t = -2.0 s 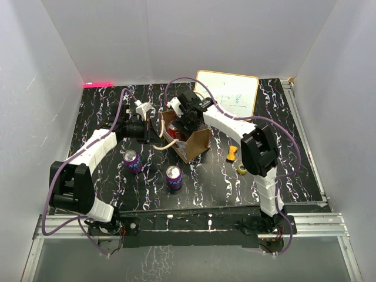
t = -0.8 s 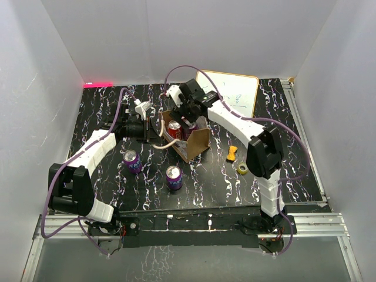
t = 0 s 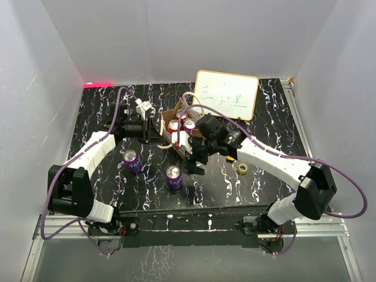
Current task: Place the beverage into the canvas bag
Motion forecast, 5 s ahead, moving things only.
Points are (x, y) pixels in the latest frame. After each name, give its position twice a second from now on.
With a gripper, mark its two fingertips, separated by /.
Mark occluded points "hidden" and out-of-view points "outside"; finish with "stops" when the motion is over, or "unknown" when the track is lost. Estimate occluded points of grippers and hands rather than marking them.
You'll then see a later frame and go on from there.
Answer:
purple soda can: (174, 178) (174, 178) (174, 178) (174, 180) (171, 147) (184, 128) (184, 131) (186, 136) (188, 136) (185, 138) (183, 139)
robot's right gripper: (186, 172)/(187, 153) (178, 187)/(175, 167) (172, 188)/(170, 169) (172, 185)/(171, 170) (172, 149)/(173, 131) (180, 122)/(189, 107) (177, 128)/(185, 115) (180, 138)/(187, 125) (183, 140)/(189, 127) (179, 140)/(187, 129) (177, 141)/(185, 129)

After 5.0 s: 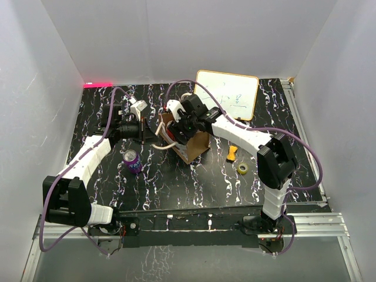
robot's left gripper: (160, 140)/(161, 140) (160, 140)/(161, 140) (160, 140)/(161, 140) (160, 140)/(161, 140) (160, 140)/(161, 140) (160, 140)/(161, 140) (160, 140)/(161, 140) (160, 140)/(161, 140) (160, 139)/(160, 140) (155, 134)/(161, 137) (132, 124)/(149, 134)
robot's right gripper: (177, 141)/(185, 130) (177, 144)/(183, 131) (178, 146)/(180, 133) (179, 147)/(180, 134) (178, 147)/(179, 131) (177, 146)/(179, 130) (174, 142)/(177, 126) (182, 139)/(187, 126) (190, 138)/(195, 129) (192, 141)/(197, 132) (192, 144)/(198, 129)

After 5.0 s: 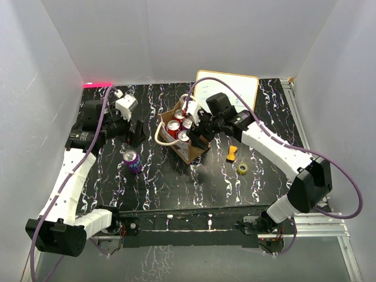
purple soda can: (133, 162) (133, 162) (133, 162) (135, 163) (133, 147) (137, 114) (164, 109) (185, 120) (191, 123) (194, 126) (196, 128)
robot's left gripper: (130, 126)/(147, 137) (121, 150)/(138, 160) (125, 155)/(138, 163) (129, 155)/(139, 163) (123, 139)/(135, 147) (125, 105)/(139, 113) (163, 101)/(173, 108) (176, 110)/(187, 117) (184, 113)/(194, 121) (188, 116)/(197, 123) (190, 119)/(199, 127)
robot's right gripper: (192, 144)/(198, 128) (192, 144)/(199, 128) (202, 140)/(210, 124) (210, 135)/(219, 120) (208, 133)/(219, 122) (208, 132)/(219, 121) (227, 121)/(239, 112) stops

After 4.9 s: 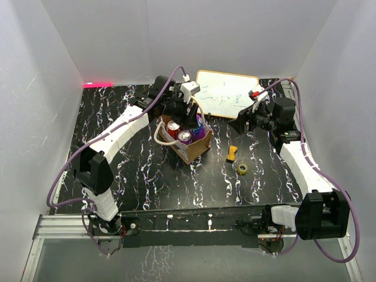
robot's left gripper: (190, 119)/(199, 126) (190, 120)/(199, 128) (194, 125)/(201, 135) (194, 126)/(200, 137) (197, 128)/(200, 140) (198, 130)/(199, 142) (198, 133)/(196, 145) (199, 136)/(198, 148) (198, 138)/(198, 149) (196, 137)/(198, 151) (196, 132)/(198, 146)

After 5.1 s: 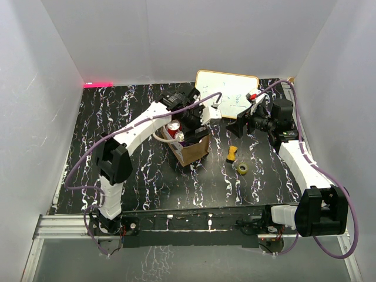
robot's left gripper: (196, 129)/(198, 144) (188, 121)/(192, 137) (164, 99)/(176, 113) (120, 90)/(143, 97) (91, 100)/(114, 97) (87, 102)/(112, 100) (91, 109)/(116, 109) (89, 107)/(114, 108) (83, 108)/(109, 108) (83, 112)/(109, 111) (84, 111)/(109, 111)
robot's right gripper: (226, 125)/(238, 115) (229, 126)/(241, 115) (238, 121)/(253, 110) (247, 110)/(267, 104) (248, 105)/(269, 101) (253, 91)/(277, 85) (251, 106)/(274, 99) (256, 107)/(280, 101) (258, 109)/(282, 103) (254, 113)/(276, 108) (256, 111)/(279, 104)

